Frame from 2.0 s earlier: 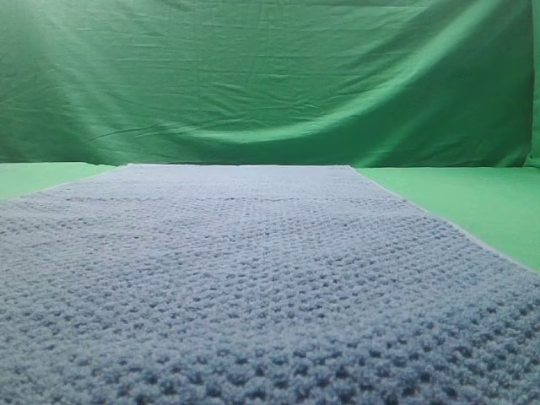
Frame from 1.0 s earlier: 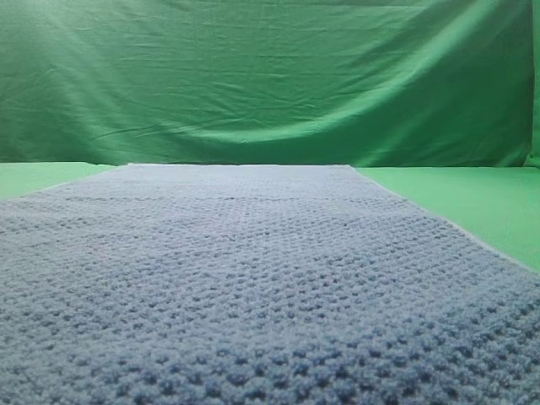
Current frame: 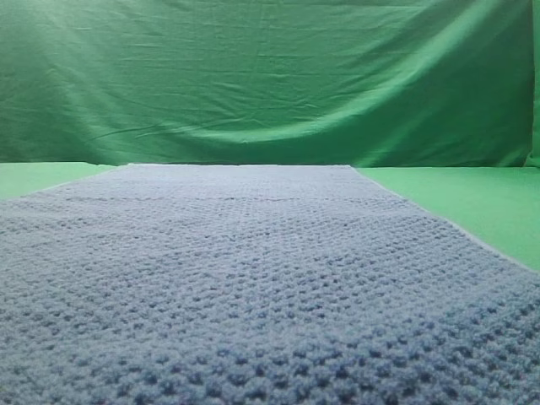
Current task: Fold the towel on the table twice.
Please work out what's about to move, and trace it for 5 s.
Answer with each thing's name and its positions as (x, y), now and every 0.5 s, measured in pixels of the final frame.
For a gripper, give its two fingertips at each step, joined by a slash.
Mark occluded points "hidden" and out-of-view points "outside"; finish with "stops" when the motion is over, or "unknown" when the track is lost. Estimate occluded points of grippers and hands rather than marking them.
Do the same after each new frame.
left gripper: outside outside outside outside outside (1, 117)/(12, 116) (1, 136)/(24, 134) (0, 168)/(46, 168) (0, 202)/(60, 203) (1, 198)/(63, 201) (30, 199)/(43, 201)
right gripper: outside outside outside outside (467, 55)/(482, 58) (431, 104)/(446, 106) (388, 159)/(419, 158) (362, 183)/(424, 180) (346, 202)/(424, 201) (352, 202)/(415, 201) (365, 200)/(379, 197)

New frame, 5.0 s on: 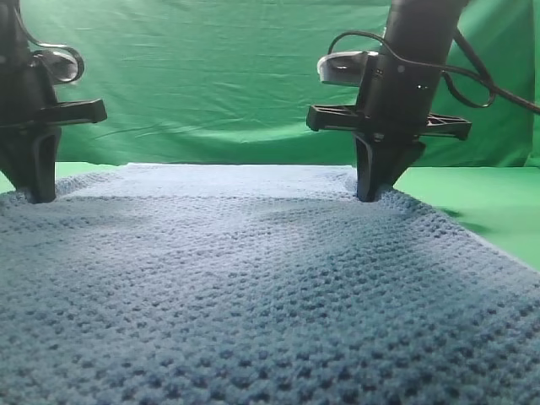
blue knitted towel: (261, 285) (239, 156) (245, 94) (258, 93) (251, 89) (251, 95) (263, 121) (269, 175) (269, 177) (265, 182) (263, 192)
left gripper: (30, 199)/(43, 201) outside outside outside outside outside outside outside outside (46, 134)/(63, 136) (48, 143)/(78, 143)
right gripper: (365, 200)/(379, 197) outside outside outside outside outside outside (537, 122)/(538, 125) (480, 105)/(498, 105) (416, 126)/(431, 124) (392, 137)/(413, 135)

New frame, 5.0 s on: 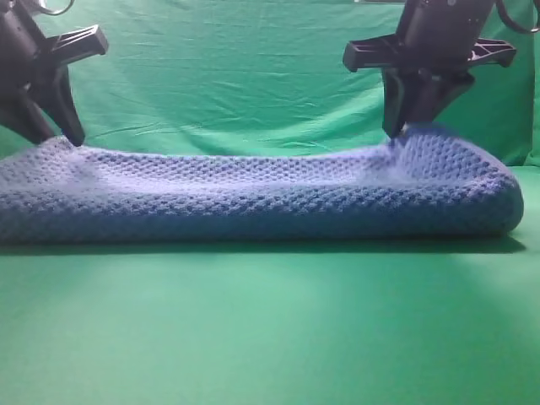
left gripper: (48, 143)/(78, 143) (35, 57)/(91, 34) outside outside outside outside outside outside outside outside outside
right gripper: (392, 137)/(413, 135) (392, 56)/(456, 50) outside outside outside outside outside outside outside outside outside

